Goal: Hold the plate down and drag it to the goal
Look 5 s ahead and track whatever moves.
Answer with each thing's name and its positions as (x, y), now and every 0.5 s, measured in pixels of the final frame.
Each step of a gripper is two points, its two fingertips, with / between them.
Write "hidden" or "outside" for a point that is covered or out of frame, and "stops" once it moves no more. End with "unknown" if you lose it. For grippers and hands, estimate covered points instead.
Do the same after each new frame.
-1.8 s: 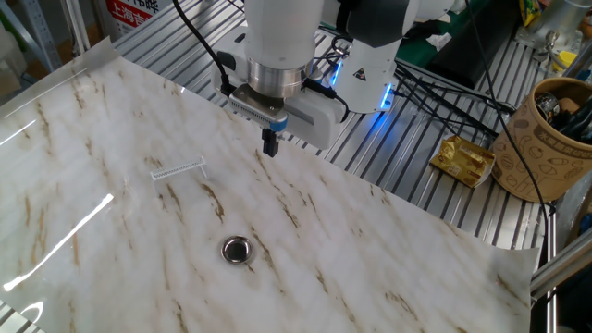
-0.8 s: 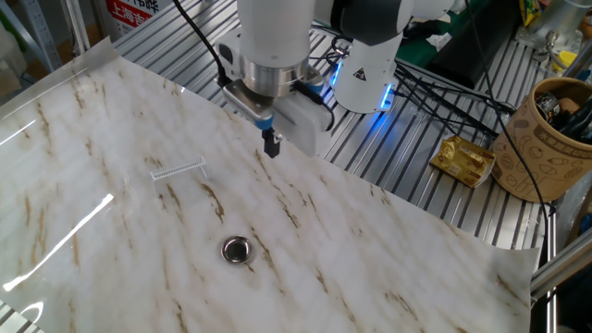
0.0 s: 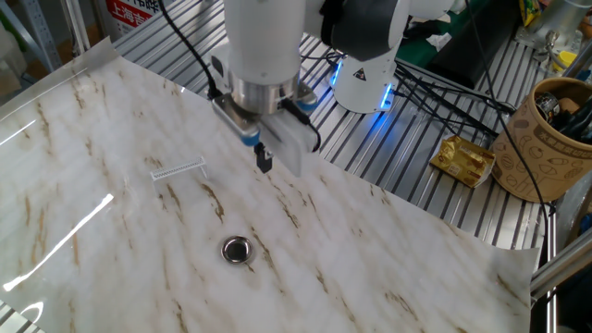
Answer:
gripper: (264, 167)/(264, 167) (262, 174)/(262, 174) (263, 184)/(263, 184) (263, 184)/(263, 184) (263, 184)/(263, 184) (262, 185)/(262, 185) (250, 193)/(250, 193) (241, 201)/(241, 201) (243, 217)/(243, 217) (246, 227)/(246, 227) (245, 237)/(245, 237)

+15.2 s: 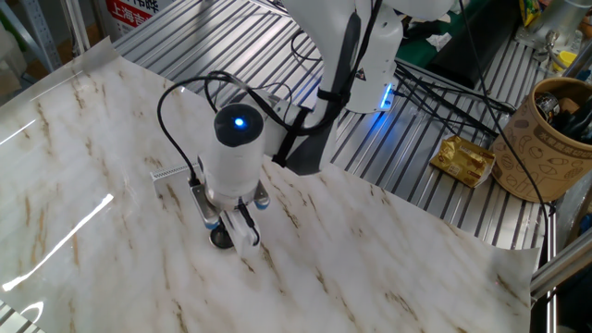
small round metal plate: (224, 235) (216, 226) (212, 216) (205, 208) (200, 203) (197, 201) (193, 197) stops
gripper: (225, 235)/(225, 235) (220, 226)/(220, 226) (210, 214)/(210, 214) (204, 208)/(204, 208) (198, 202)/(198, 202) (193, 198)/(193, 198) (191, 194)/(191, 194) (188, 192)/(188, 192) (188, 191)/(188, 191) (191, 192)/(191, 192) (194, 197)/(194, 197)

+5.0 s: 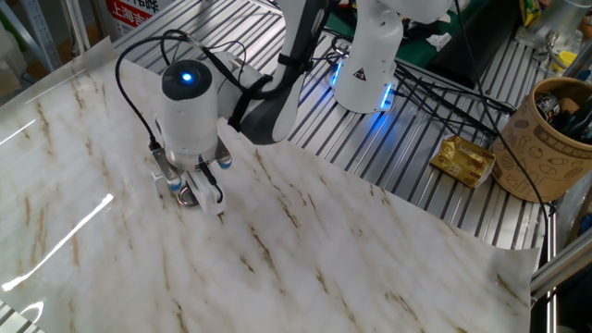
small round metal plate: (190, 194) (189, 194) (188, 193) (188, 193) (187, 193) (185, 189) (184, 185) (182, 181) stops
gripper: (194, 197)/(194, 197) (198, 204)/(198, 204) (200, 207)/(200, 207) (203, 213)/(203, 213) (204, 211)/(204, 211) (200, 205)/(200, 205) (196, 200)/(196, 200) (195, 197)/(195, 197) stops

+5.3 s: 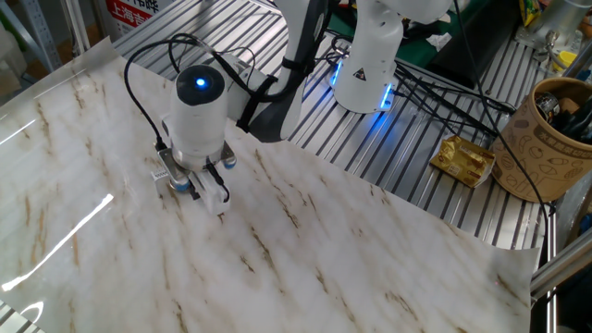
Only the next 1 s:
gripper: (196, 197)/(196, 197) (199, 198)/(199, 198) (211, 191)/(211, 191)

